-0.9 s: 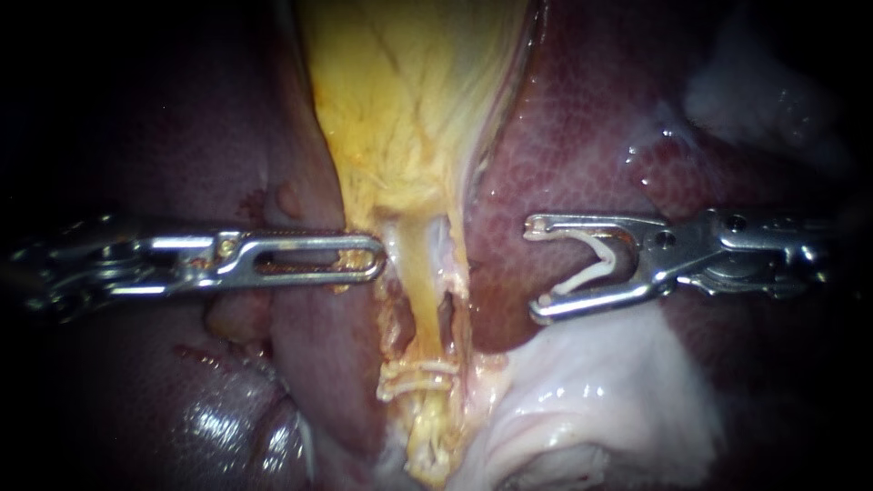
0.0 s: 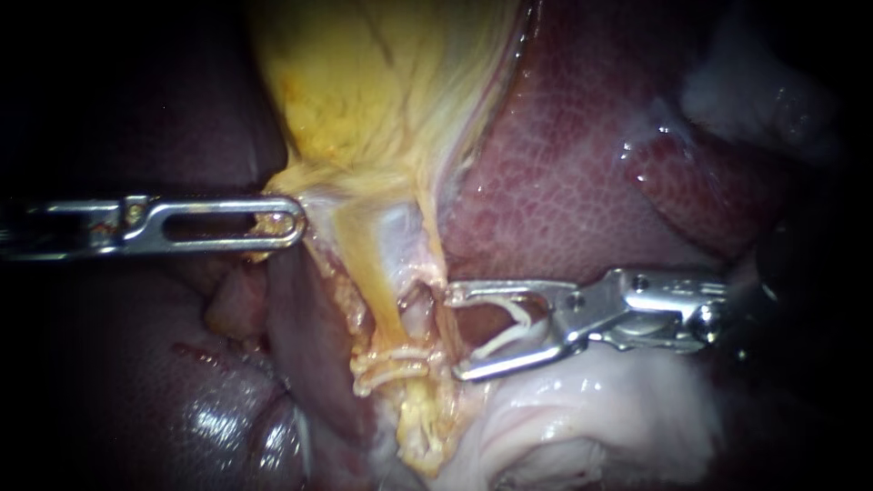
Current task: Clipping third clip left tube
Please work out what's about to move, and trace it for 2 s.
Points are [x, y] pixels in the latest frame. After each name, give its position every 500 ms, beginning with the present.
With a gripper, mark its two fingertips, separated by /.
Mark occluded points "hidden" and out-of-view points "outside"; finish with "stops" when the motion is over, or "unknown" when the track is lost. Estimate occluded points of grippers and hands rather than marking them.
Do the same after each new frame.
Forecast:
white surgical clip: [496, 326] [449, 327] [417, 345] [398, 330] [386, 321]
right gripper: [446, 292]/[456, 372] [405, 295]/[411, 370] [374, 315]/[381, 390] [349, 304]/[359, 368] [334, 297]/[346, 355]

